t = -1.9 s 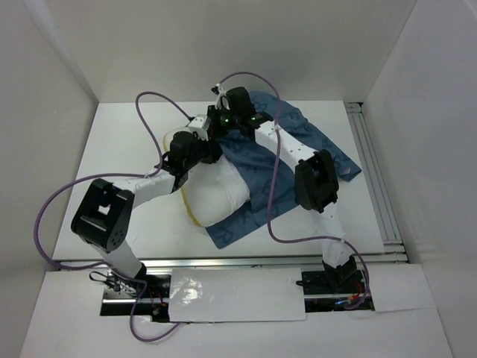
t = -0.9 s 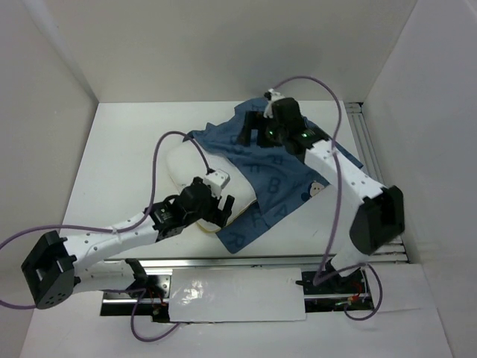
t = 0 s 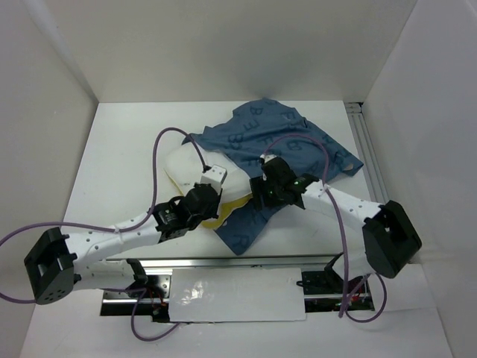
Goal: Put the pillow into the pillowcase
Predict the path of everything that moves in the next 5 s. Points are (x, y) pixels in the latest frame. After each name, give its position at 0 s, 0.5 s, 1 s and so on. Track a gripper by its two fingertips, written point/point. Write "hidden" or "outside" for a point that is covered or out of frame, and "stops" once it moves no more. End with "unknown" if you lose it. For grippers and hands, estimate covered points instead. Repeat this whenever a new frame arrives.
white pillow with yellow band: (238, 163) (241, 160) (247, 162) (250, 170) (250, 171) (254, 172) (253, 169) (236, 152) (226, 146) (231, 148) (236, 150)
blue patterned pillowcase: (272, 161) (272, 157) (277, 165) (280, 174) (280, 175) (285, 174) (280, 170) (239, 154) (222, 148) (232, 151) (240, 154)
robot's left gripper: (218, 198)/(218, 198) (221, 197)/(221, 197) (230, 179)/(230, 179) (198, 214)/(222, 214) (169, 188)/(190, 175) (201, 175)/(201, 175) (213, 173)/(213, 173) (214, 161)/(214, 161) (203, 164)/(203, 164) (189, 159)/(189, 159) (175, 176)/(189, 169)
robot's right gripper: (255, 205)/(273, 200) (246, 198)/(246, 198) (236, 201)/(236, 201) (232, 210)/(246, 196) (199, 134)/(217, 125) (214, 145)/(216, 144) (214, 140)/(214, 140) (194, 127)/(194, 127) (180, 140)/(180, 140) (174, 150)/(175, 149) (190, 159)/(203, 153)

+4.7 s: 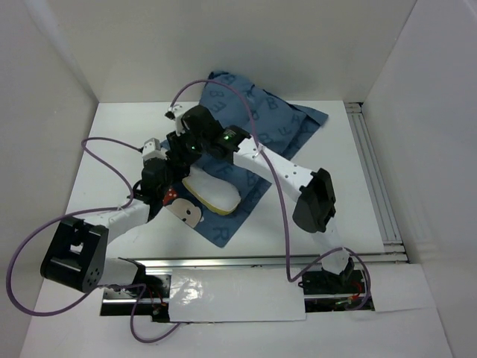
white pillow with yellow band: (236, 148) (235, 151) (234, 154) (244, 159) (259, 166) (260, 166) (261, 167) (267, 174) (275, 182) (279, 189) (279, 189)
blue patterned pillowcase: (239, 153) (240, 156) (242, 158) (253, 164) (270, 170) (274, 171) (275, 171) (281, 178) (287, 186) (291, 193) (291, 193)
robot's left gripper: (179, 166)/(189, 161) (176, 181)/(195, 173) (185, 191)/(199, 185) (195, 170)/(207, 166) (198, 173)/(209, 170) (204, 174)/(207, 173) (207, 174)/(208, 174) (225, 158)/(226, 158) (229, 172)/(231, 172) (198, 179)/(208, 175) (203, 211)/(210, 210)
robot's right gripper: (172, 162)/(179, 157) (222, 153)/(242, 147) (251, 128)/(270, 124) (276, 158)/(298, 158) (237, 160)/(259, 154) (220, 179)/(226, 175) (223, 173)/(223, 173) (208, 169)/(208, 169) (217, 174)/(217, 174) (210, 188)/(231, 176) (218, 226)/(235, 212)

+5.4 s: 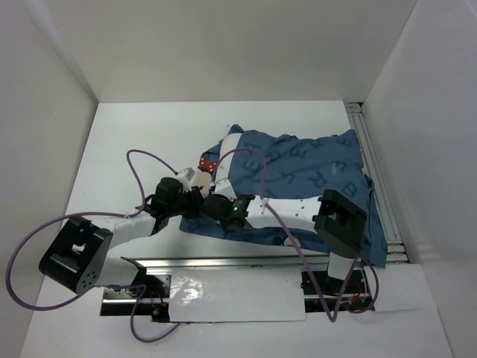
white pillow with yellow band: (280, 189) (280, 189) (281, 191) (287, 189) (287, 189) (287, 189) (290, 189) (291, 190) (291, 190) (291, 191) (289, 188)
robot's left gripper: (209, 210)/(214, 210) (216, 211)/(218, 211) (224, 211)/(225, 211) (227, 210)/(227, 210) (227, 211)/(228, 211) (228, 211)/(228, 211) (243, 208)/(243, 208) (223, 207)/(228, 207) (194, 215)/(216, 212) (191, 215)/(213, 211) (198, 199)/(220, 197)
robot's right gripper: (231, 224)/(240, 219) (233, 225)/(234, 224) (233, 225)/(233, 225) (232, 225)/(232, 225) (231, 228)/(242, 222) (240, 222)/(240, 222) (224, 210)/(224, 210) (232, 217)/(239, 212) (215, 175)/(241, 171) (236, 178)/(253, 176) (252, 170)/(252, 170)

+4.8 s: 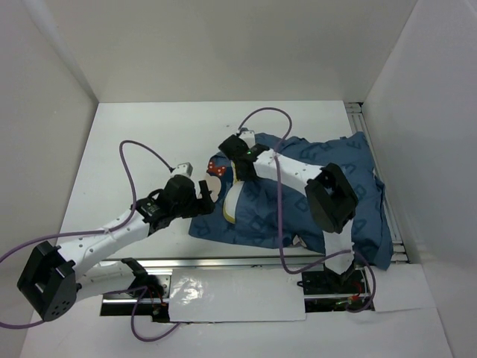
white pillow with yellow band: (291, 192) (286, 183) (282, 179) (280, 178) (276, 174) (273, 173) (266, 169) (252, 164) (244, 162) (248, 161) (248, 161)
blue patterned pillowcase: (298, 195) (294, 190) (292, 188) (288, 188) (282, 184) (270, 182) (259, 178) (245, 175) (239, 172) (244, 172) (244, 172)
robot's left gripper: (192, 208)/(214, 205) (208, 196)/(228, 195) (214, 183)/(229, 183) (219, 181)/(236, 183) (222, 172)/(242, 174) (215, 166)/(215, 166) (181, 168)/(181, 168) (177, 172)/(177, 172) (155, 179)/(175, 170) (186, 200)/(207, 196) (195, 203)/(206, 198)
robot's right gripper: (250, 176)/(250, 176) (258, 148)/(258, 148) (253, 156)/(253, 156) (247, 158)/(247, 158) (246, 154)/(246, 154) (253, 151)/(253, 151) (250, 158)/(250, 158) (232, 164)/(232, 164) (221, 180)/(221, 180) (217, 180)/(217, 180) (217, 180)/(217, 180)

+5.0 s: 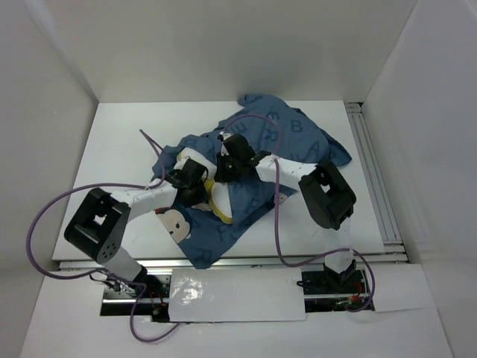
white pillow with yellow band: (248, 161) (245, 155) (234, 157) (229, 154) (223, 150) (243, 155) (251, 161) (251, 162) (249, 162) stops
blue patterned pillowcase: (244, 172) (249, 164) (236, 168) (229, 164) (223, 159) (240, 164) (251, 173) (252, 175) (249, 175) (243, 170) (239, 171)
robot's left gripper: (196, 202)/(206, 198) (193, 188)/(193, 188) (168, 191)/(168, 191) (179, 187)/(179, 187) (176, 175)/(176, 175) (175, 155)/(175, 155) (159, 187)/(183, 179) (160, 195)/(182, 186) (167, 177)/(167, 177) (160, 134)/(162, 133) (148, 152)/(171, 142)
robot's right gripper: (217, 180)/(217, 180) (218, 173)/(218, 173) (213, 174)/(213, 174) (205, 173)/(205, 173) (201, 169)/(201, 169) (211, 177)/(212, 177) (208, 186)/(227, 179) (207, 180)/(225, 169) (195, 186)/(199, 183) (186, 178)/(193, 173) (200, 136)/(217, 128)

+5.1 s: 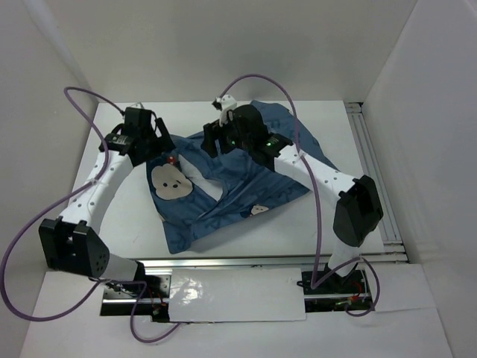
white pillow with yellow band: (246, 161) (246, 161) (246, 161) (241, 163) (239, 163) (242, 163) (265, 156) (273, 154) stops
blue patterned pillowcase: (238, 172) (238, 172) (241, 171) (237, 167) (236, 166) (238, 165) (260, 158) (267, 156) (265, 155) (263, 153) (262, 151)
robot's left gripper: (149, 158)/(172, 147) (168, 181)/(187, 174) (193, 183)/(193, 183) (160, 157)/(181, 148) (134, 186)/(152, 169) (142, 194)/(159, 178) (148, 185)/(166, 172) (178, 190)/(196, 182) (196, 167)/(196, 167) (139, 132)/(154, 124) (142, 159)/(163, 149)
robot's right gripper: (201, 146)/(217, 137) (211, 180)/(217, 174) (202, 168)/(202, 168) (190, 160)/(191, 159) (205, 161)/(224, 151) (251, 150)/(271, 150) (289, 136)/(307, 145) (270, 131)/(291, 135) (275, 148)/(296, 153) (273, 151)/(293, 155) (268, 151)/(290, 153)

